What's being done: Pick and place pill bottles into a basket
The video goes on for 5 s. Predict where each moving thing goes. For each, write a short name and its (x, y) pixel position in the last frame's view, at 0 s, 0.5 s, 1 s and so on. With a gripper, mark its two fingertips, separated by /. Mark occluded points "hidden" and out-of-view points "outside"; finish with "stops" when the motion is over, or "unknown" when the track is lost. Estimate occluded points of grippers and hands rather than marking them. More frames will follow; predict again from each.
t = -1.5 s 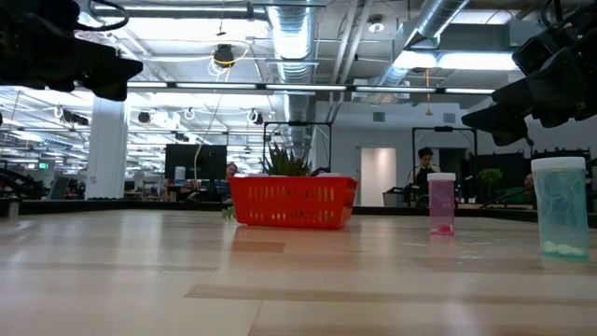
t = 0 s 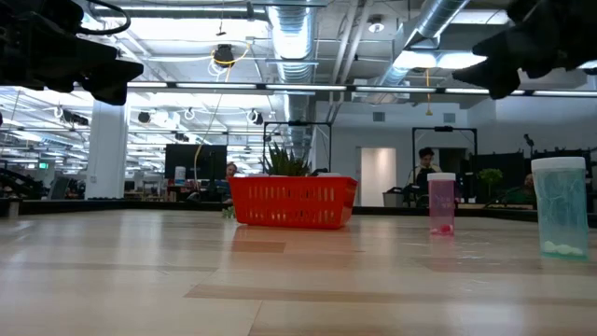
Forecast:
pink pill bottle: (441, 203) (441, 203) (441, 203) (435, 197) (428, 189) (420, 181) (369, 163) (307, 144) (305, 164) (304, 181) hidden
robot's right gripper: (471, 54)/(452, 76) (476, 100)/(446, 111) (482, 149)/(441, 154) (451, 189)/(420, 186) (444, 185)/(422, 185) (429, 175)/(416, 175) (354, 98)/(346, 100) (310, 128)/(305, 128) (297, 160)/(293, 159) (303, 166)/(300, 165) (303, 166)/(299, 165)

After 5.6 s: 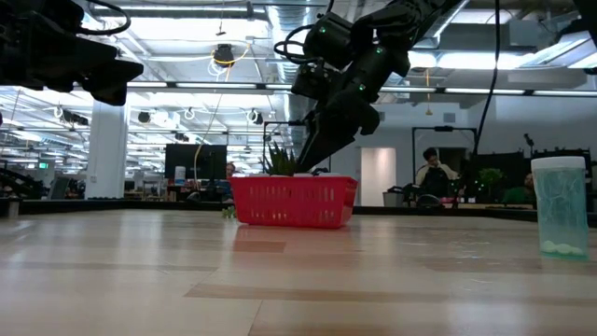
teal pill bottle: (562, 208) (562, 208) (562, 208) (562, 208) (561, 208) (561, 208) (560, 207) (540, 192) (467, 136) (381, 113) (319, 138)
robot's right gripper: (304, 166)/(299, 165) (299, 164)/(294, 163) (363, 79)/(350, 88) (496, 40)/(451, 68) (576, 105)/(508, 123) (592, 159)/(516, 167) outside/(541, 213) (593, 223)/(551, 218) (537, 181)/(508, 184) (377, 111)/(370, 115) (325, 152)/(320, 154)

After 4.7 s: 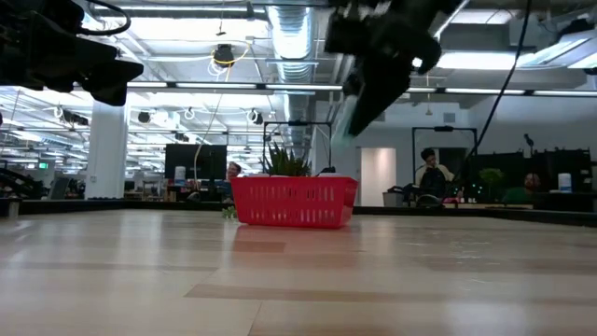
teal pill bottle: (348, 119) (304, 148) (294, 163) hidden hidden hidden hidden hidden hidden hidden hidden
robot's right gripper: (355, 131)/(350, 134) (312, 157)/(307, 157) (302, 171)/(297, 171) (291, 164)/(285, 165) (297, 78)/(284, 90) outside outside outside outside outside (537, 9)/(508, 22)

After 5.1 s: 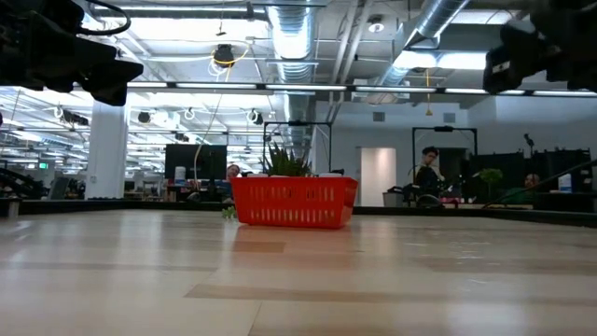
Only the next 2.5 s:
robot's right gripper: (529, 18)/(502, 30) (484, 74)/(469, 83) (487, 102)/(473, 109) stops

